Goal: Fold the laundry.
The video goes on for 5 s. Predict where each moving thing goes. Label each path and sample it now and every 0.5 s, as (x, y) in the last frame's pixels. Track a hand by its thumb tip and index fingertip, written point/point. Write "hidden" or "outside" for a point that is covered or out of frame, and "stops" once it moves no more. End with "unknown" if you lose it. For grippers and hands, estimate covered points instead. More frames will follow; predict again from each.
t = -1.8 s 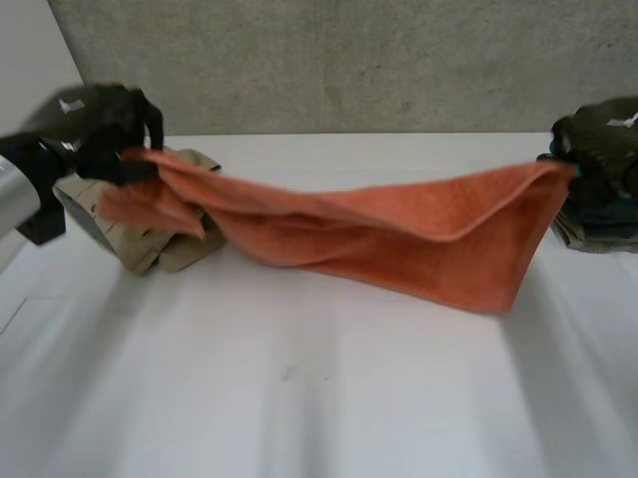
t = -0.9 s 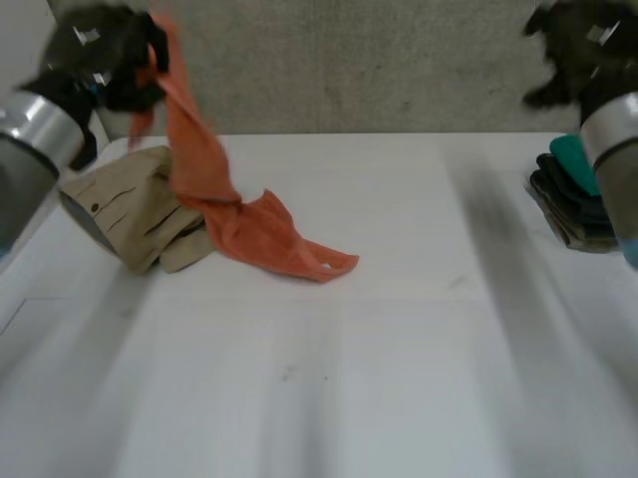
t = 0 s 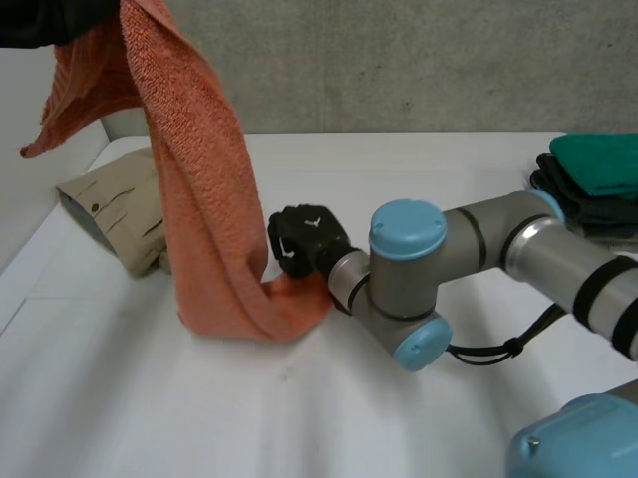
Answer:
orange towel: (187, 177) (188, 183) (189, 189) (282, 250) (374, 311) (364, 291) (304, 88) (339, 211) (331, 215) (322, 220) (314, 224)
left robot hand: (108, 14)/(118, 2) (90, 33)/(97, 14) (72, 52)/(76, 26) (126, 169)/(131, 147) (179, 287)/(185, 269) (169, 260)/(173, 243) (110, 22)/(114, 2) (185, 304)/(216, 222) (196, 281)/(222, 217) (207, 259)/(228, 212) (217, 237)/(233, 207)
right robot hand: (293, 273)/(278, 255) (343, 230)/(329, 210) (393, 187)/(381, 164) (424, 246)/(398, 206) (456, 306)/(415, 248) (409, 261)/(390, 235) (505, 38)/(500, 12) (467, 262)/(445, 221) (461, 241)/(440, 201) (456, 220)/(436, 182) (451, 199)/(432, 162)

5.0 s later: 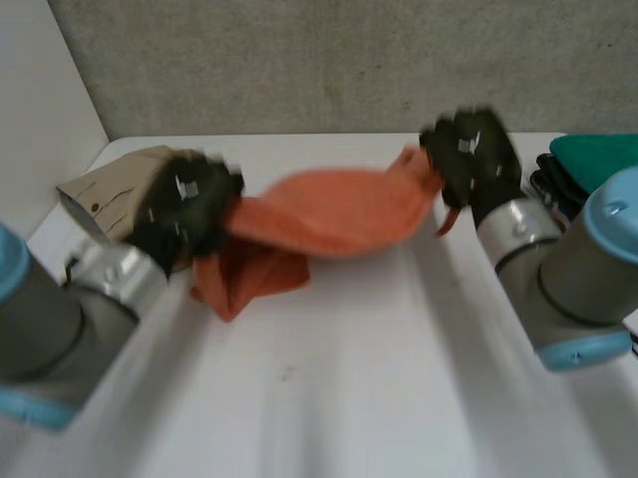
orange towel: (314, 224) (317, 239) (321, 254) (324, 269) (374, 256) (378, 163) (343, 90) (356, 232) (372, 306) (383, 279) (385, 277)
left robot hand: (217, 237)/(233, 207) (203, 269)/(219, 236) (189, 301)/(205, 266) (174, 333)/(191, 295) (147, 269)/(158, 241) (131, 230)/(139, 209) outside (158, 286)/(168, 269) (156, 363)/(173, 345) (191, 254)/(229, 205) (186, 260)/(231, 180)
right robot hand: (451, 199)/(432, 162) (461, 225)/(442, 191) (471, 251)/(453, 220) (480, 277)/(464, 249) (540, 217)/(513, 191) (575, 181)/(543, 156) outside (555, 231)/(538, 212) (580, 300)/(559, 280) (531, 229)/(516, 192) (551, 231)/(529, 179)

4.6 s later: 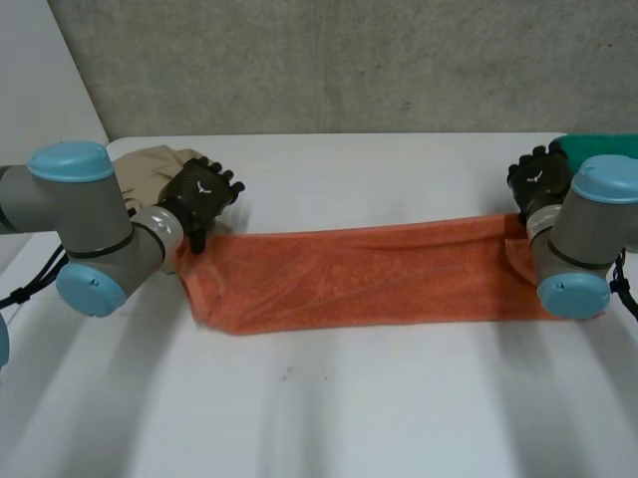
orange towel: (385, 277) (385, 277) (385, 273) (392, 196) (368, 159) (327, 129) (357, 291) (351, 317) (349, 322) stops
khaki shorts: (143, 206) (143, 206) (143, 206) (143, 206) (143, 206) (143, 206) (143, 206) (143, 206) (140, 207) (126, 209) (112, 211)
left robot hand: (196, 249)/(242, 186) (183, 263)/(228, 178) (211, 259)/(253, 177) (250, 236)/(268, 196) (156, 61)/(168, 39) (136, 134)/(145, 109) (183, 397)/(204, 361) (162, 356)/(216, 269) (152, 261)/(179, 202) (155, 290)/(182, 230) (158, 320)/(185, 258)
right robot hand: (525, 221)/(511, 177) (557, 233)/(533, 179) (538, 199)/(519, 178) (556, 73)/(536, 34) (564, 84)/(552, 55) (577, 108)/(567, 75) (599, 317)/(578, 299) (598, 324)/(576, 306) (572, 330)/(552, 310) (564, 322)/(543, 302) (555, 314)/(535, 294)

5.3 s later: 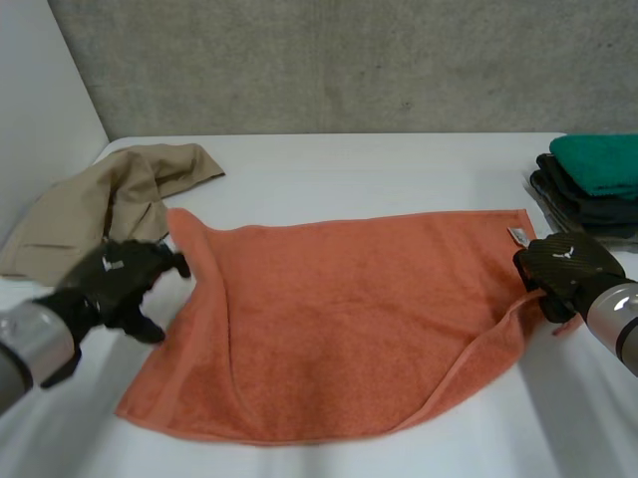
orange towel: (344, 323) (344, 323) (344, 318) (345, 312) (358, 325) (356, 325) (347, 319) (344, 323) (344, 324) (338, 319) (337, 319)
left robot hand: (159, 338)/(186, 275) (161, 439)/(201, 378) (167, 409)/(188, 377) (155, 381)/(162, 370) (134, 438)/(145, 429) (142, 455)/(168, 414) (155, 445)/(189, 382) (151, 433)/(159, 420) (145, 368)/(158, 353) (162, 343)/(191, 297) (193, 417)/(228, 360)
right robot hand: (549, 310)/(530, 289) (538, 298)/(520, 277) (550, 292)/(533, 271) (568, 302)/(548, 282) (603, 360)/(578, 344) (596, 335)/(568, 313) (574, 295)/(547, 264) (591, 317)/(566, 290) (594, 309)/(567, 284) (559, 259)/(541, 233) (550, 250)/(538, 225)

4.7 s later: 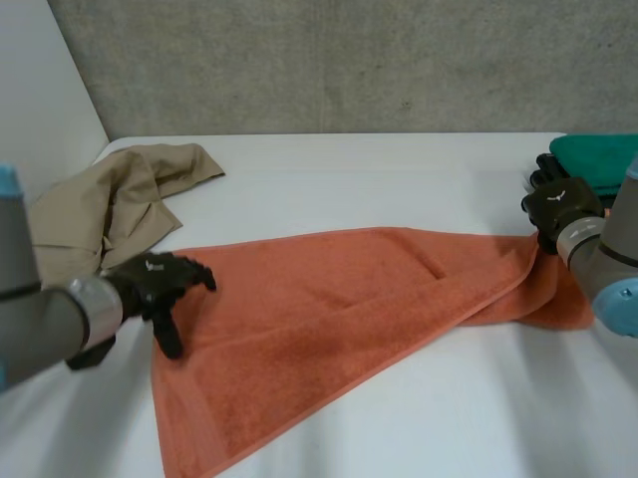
orange towel: (337, 319) (337, 319) (345, 310) (347, 309) (352, 306) (364, 298) (365, 301) (363, 306) (361, 312) (359, 293) (357, 268)
left robot hand: (175, 354)/(212, 288) (205, 459)/(239, 407) (192, 395)/(217, 361) (211, 427)/(243, 381) (208, 408)/(227, 379) (157, 337)/(168, 313) (140, 335)/(153, 313) (134, 353)/(150, 333) (128, 370)/(148, 353) (151, 321)/(178, 284) (181, 255)/(217, 194)
right robot hand: (546, 247)/(533, 221) (553, 252)/(540, 227) (569, 245)/(554, 224) (574, 260)/(555, 237) (580, 261)/(562, 238) (596, 271)/(573, 253) (603, 288)/(578, 271) (607, 306)/(582, 289) (611, 324)/(585, 306) (569, 277)/(549, 246) (516, 215)/(502, 167)

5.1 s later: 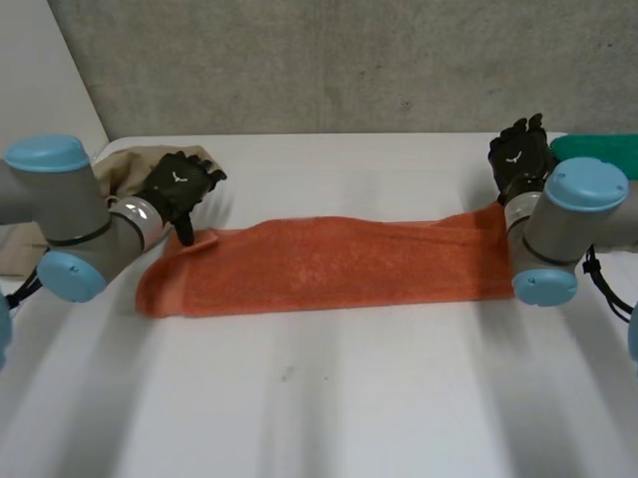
orange towel: (357, 263) (357, 263) (357, 263) (360, 262) (375, 264) (393, 266) (399, 267) (404, 268) (406, 268) (408, 269) (382, 272)
left robot hand: (187, 242)/(224, 176) (172, 284)/(210, 211) (150, 252)/(174, 176) (163, 254)/(189, 170) (158, 252)/(180, 160) (149, 250)/(165, 150) (153, 251)/(170, 151) (156, 253)/(174, 153) (157, 260)/(173, 160) (163, 262)/(182, 163) (150, 260)/(166, 157)
right robot hand: (505, 202)/(492, 151) (536, 255)/(510, 177) (564, 280)/(537, 218) (568, 283)/(546, 245) (565, 270)/(542, 221) (561, 252)/(535, 184) outside outside (587, 278)/(560, 224) (578, 268)/(558, 245) (348, 239)/(309, 258)

